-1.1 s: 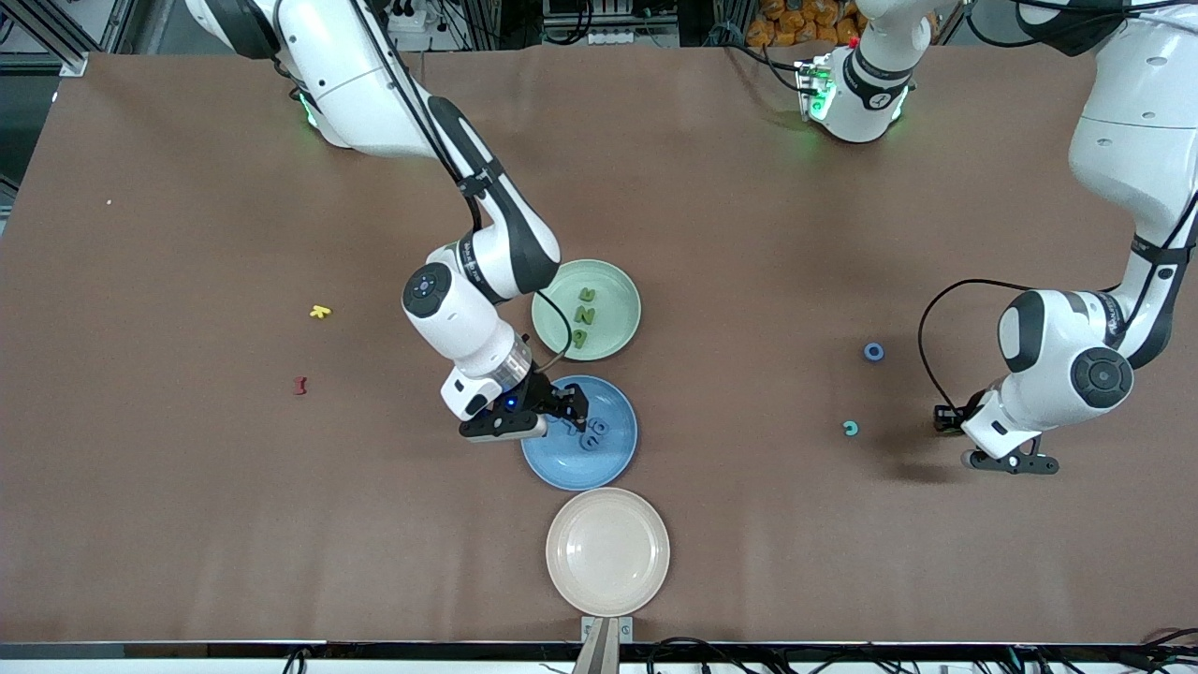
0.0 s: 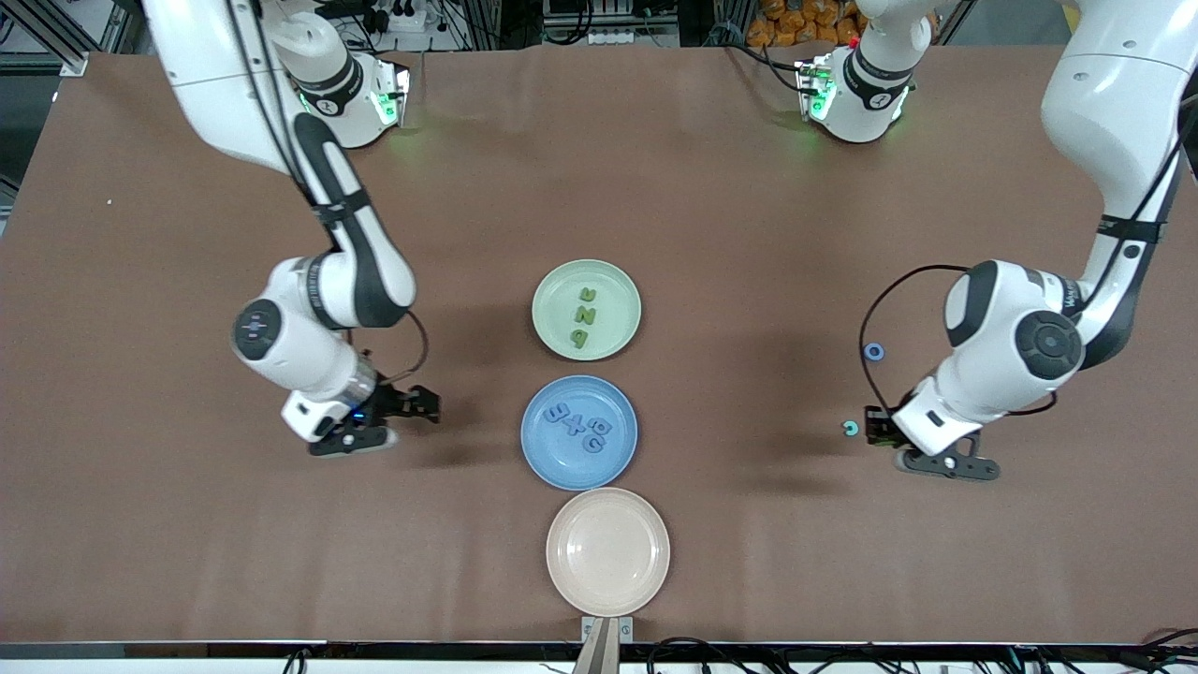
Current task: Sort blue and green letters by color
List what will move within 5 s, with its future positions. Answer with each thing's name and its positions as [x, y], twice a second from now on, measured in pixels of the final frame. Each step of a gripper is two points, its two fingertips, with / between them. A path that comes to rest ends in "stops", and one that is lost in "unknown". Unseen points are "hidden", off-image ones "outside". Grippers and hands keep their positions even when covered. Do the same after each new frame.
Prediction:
robot's left gripper: [874, 441]/[895, 443] [754, 393]/[775, 391] [636, 327]/[655, 322] [588, 292]/[607, 287] [577, 303]/[612, 293] [592, 341]/[644, 327] [694, 363]/[758, 357] [837, 323]/[912, 329] [910, 268]/[991, 273] [959, 250]/[1037, 251] [978, 247]/[1056, 249]
robot's right gripper: [392, 427]/[439, 419] [283, 404]/[331, 399] [172, 377]/[226, 374] [75, 363]/[137, 362] [35, 357]/[103, 365] [2, 328]/[76, 342] [27, 275]/[102, 284] [61, 282]/[135, 288] stops

